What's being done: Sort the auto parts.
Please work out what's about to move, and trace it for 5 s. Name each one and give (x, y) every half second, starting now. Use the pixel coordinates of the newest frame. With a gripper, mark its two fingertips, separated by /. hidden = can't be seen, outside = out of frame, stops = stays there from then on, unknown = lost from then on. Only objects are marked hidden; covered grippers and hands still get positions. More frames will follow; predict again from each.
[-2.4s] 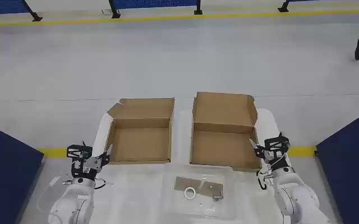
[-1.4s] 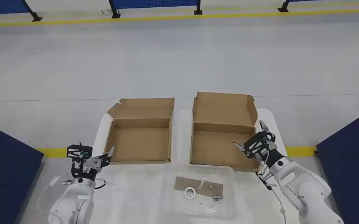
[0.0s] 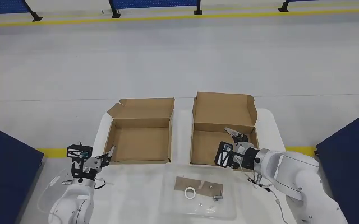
robot's right gripper: (217, 163)/(229, 127) (217, 163)/(227, 126) (212, 169)/(216, 131) (208, 177)/(210, 139) (207, 184)/(206, 147) (208, 187)/(206, 150) (212, 194)/(208, 155) (218, 210)/(214, 171) (219, 209)/(215, 170) (217, 209)/(214, 172) (216, 210)/(213, 174)

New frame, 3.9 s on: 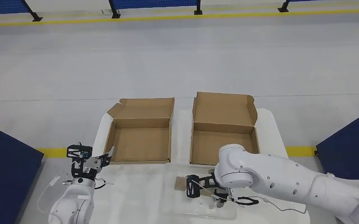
robot's right gripper: (219, 209)/(215, 170) (217, 209)/(213, 172) (216, 211)/(213, 174) (214, 208)/(211, 173) (212, 205)/(210, 174) (211, 197)/(211, 182) (211, 195)/(211, 186) (212, 191)/(212, 191) (212, 191)/(212, 190) (210, 187)/(210, 187) (207, 191)/(207, 190)

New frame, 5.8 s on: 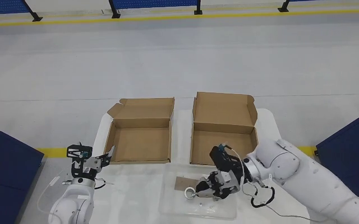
small silver bolt: (194, 194) (198, 197) (203, 197) (210, 190) (228, 179) (248, 154) (261, 148) (254, 147) (250, 148) (246, 149) (255, 147)
robot's right gripper: (197, 195)/(196, 194) (200, 196)/(200, 195) (206, 197)/(205, 196) (214, 191)/(213, 191) (233, 181)/(232, 181) (253, 157)/(251, 157) (265, 151)/(263, 151) (260, 149)/(259, 150) (257, 147)/(256, 147) (250, 148)/(248, 148) (258, 151)/(256, 151)

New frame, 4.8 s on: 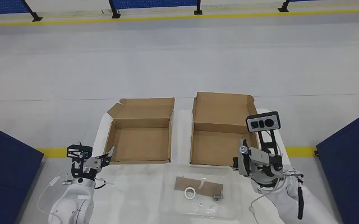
small silver bolt: (243, 150) (271, 144) (263, 150) (233, 140) (227, 133) (222, 127) (217, 120) (220, 122) (219, 129) hidden hidden
robot's right gripper: (247, 153)/(246, 153) (275, 147)/(273, 148) (267, 152)/(265, 153) (236, 143)/(235, 143) (231, 145)/(230, 145) (226, 120)/(226, 121) (217, 121)/(218, 121) (220, 122)/(221, 123) (219, 129)/(219, 129) (224, 133)/(225, 133) (229, 137)/(229, 137)

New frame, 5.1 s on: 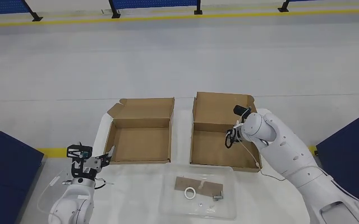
robot's right gripper: (229, 137)/(229, 137) (228, 138)/(229, 139) (225, 136)/(226, 136) (223, 136)/(224, 137) (209, 129)/(232, 138) (211, 133)/(236, 141) (207, 136)/(234, 137) (213, 154)/(240, 141) (212, 176)/(229, 148) (211, 192)/(221, 159) (209, 205)/(215, 169)

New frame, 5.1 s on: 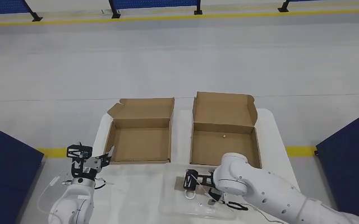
robot's right gripper: (210, 206)/(215, 171) (210, 209)/(215, 174) (213, 214)/(217, 179) (214, 215)/(218, 181) (216, 205)/(217, 192) (216, 205)/(217, 192) (214, 199)/(214, 196) (206, 194)/(206, 191) (205, 192)/(206, 189) (203, 191)/(203, 188) (208, 191)/(208, 188)

